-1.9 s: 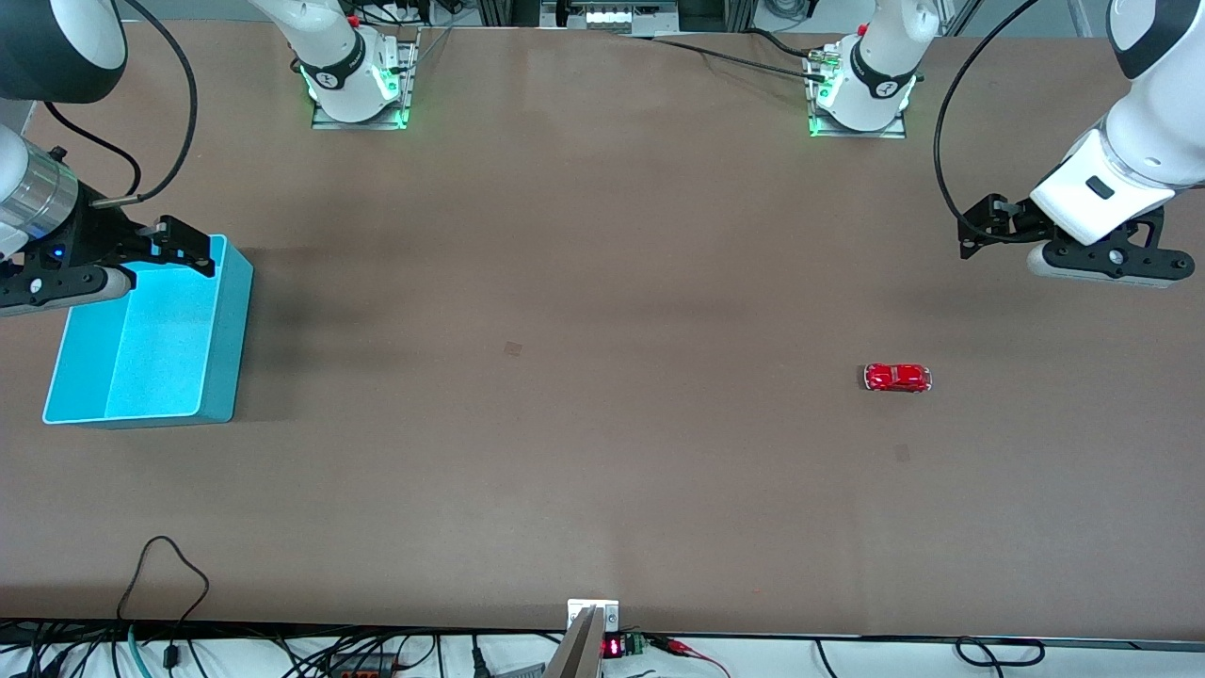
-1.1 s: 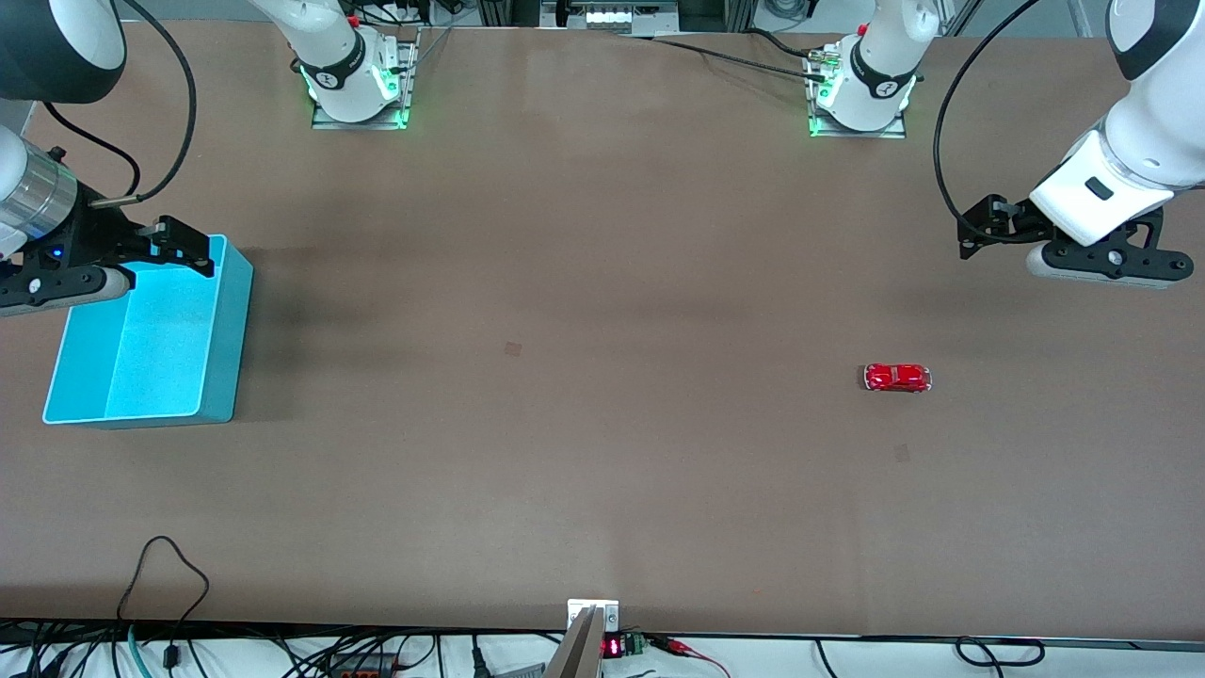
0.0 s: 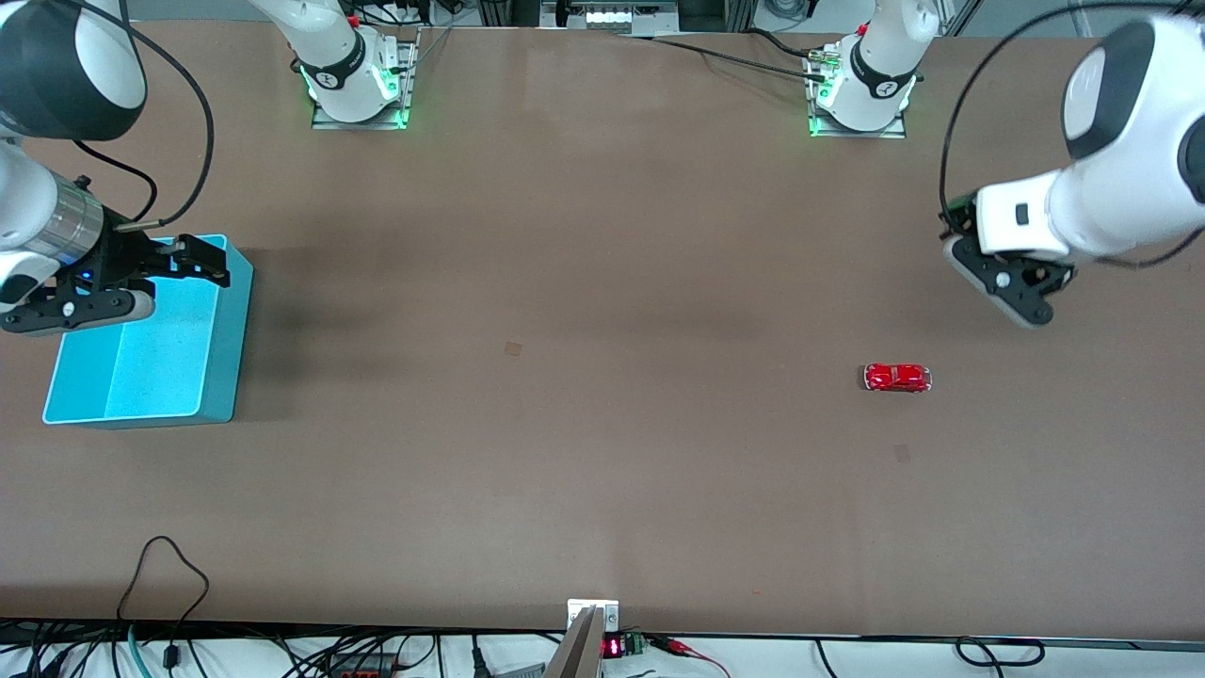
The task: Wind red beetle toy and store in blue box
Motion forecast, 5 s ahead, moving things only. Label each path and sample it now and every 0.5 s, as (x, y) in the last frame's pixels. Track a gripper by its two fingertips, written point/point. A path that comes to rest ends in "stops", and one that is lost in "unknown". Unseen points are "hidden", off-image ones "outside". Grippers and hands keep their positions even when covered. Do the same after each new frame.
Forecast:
red beetle toy car: (896, 377) (896, 377) (896, 377) (896, 377) (897, 377) (904, 377) (944, 377) (985, 377) (911, 375) (732, 367) (491, 357)
robot's left gripper: (947, 234)/(999, 278) (932, 311)/(962, 363) (913, 347)/(926, 396) (900, 352)/(911, 398) (898, 364)/(904, 388) (901, 366)/(906, 387) (954, 364)/(960, 386) (987, 365)/(993, 386) (992, 360)/(1005, 405) (1006, 333)/(1022, 385) (1032, 300)/(1051, 359)
robot's right gripper: (156, 291)/(223, 280) (167, 294)/(233, 283) (171, 294)/(235, 282) (168, 294)/(233, 282) (174, 290)/(237, 278) (172, 286)/(234, 274) (174, 286)/(236, 274) stops

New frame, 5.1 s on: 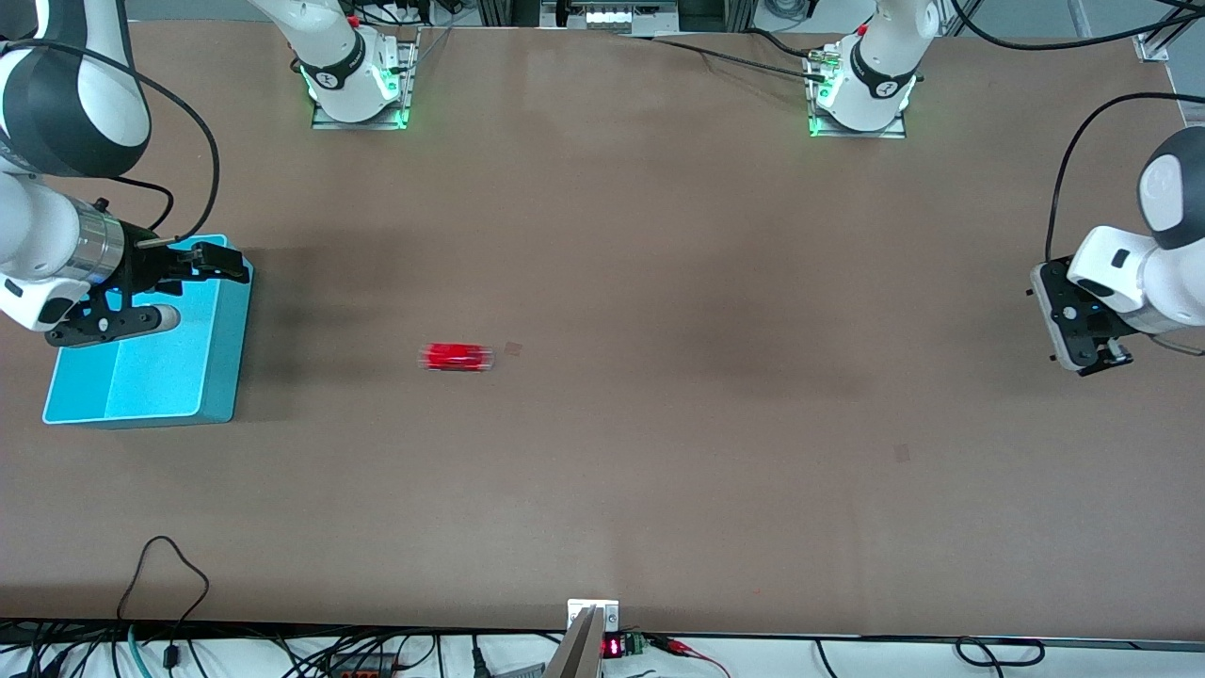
red beetle toy car: (456, 356) (394, 353) (333, 351) (281, 348) (281, 348) (281, 348) (282, 347) (284, 345) (284, 350) (243, 351) (145, 326)
robot's left gripper: (1034, 295)/(1055, 354) (1019, 269)/(1059, 323) (995, 262)/(1047, 308) (978, 268)/(1043, 293) (984, 257)/(1054, 257) stops
robot's right gripper: (182, 287)/(243, 276) (183, 288)/(244, 276) (197, 289)/(255, 278) (236, 295)/(287, 280) (262, 322)/(297, 283) (250, 348)/(270, 303) (259, 360)/(278, 315) (274, 355)/(287, 323) (277, 358)/(289, 338) (250, 360)/(273, 347) (134, 318)/(161, 314)

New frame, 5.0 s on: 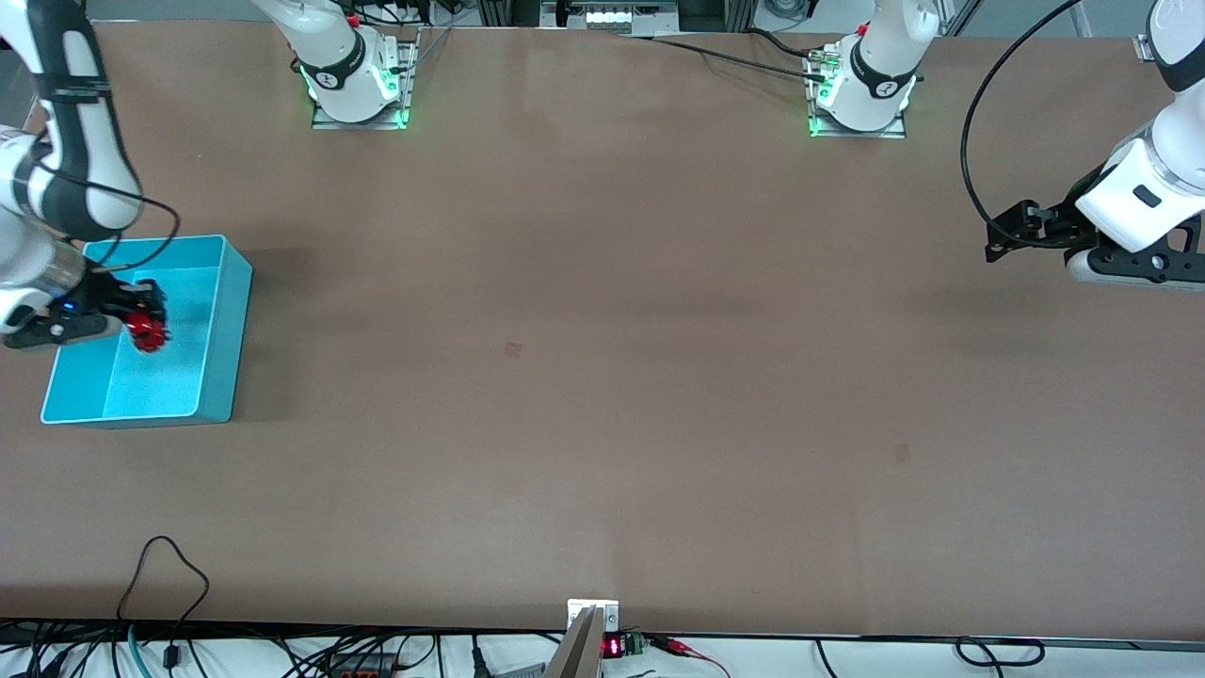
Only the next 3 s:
red beetle toy car: (145, 326) (166, 307) (181, 305) stops
robot's right gripper: (134, 318)/(161, 314) (156, 303)/(179, 303) (143, 297)/(181, 299) (92, 308)/(148, 307) (60, 291)/(127, 285) (33, 242)/(111, 236) (37, 243)/(114, 237)

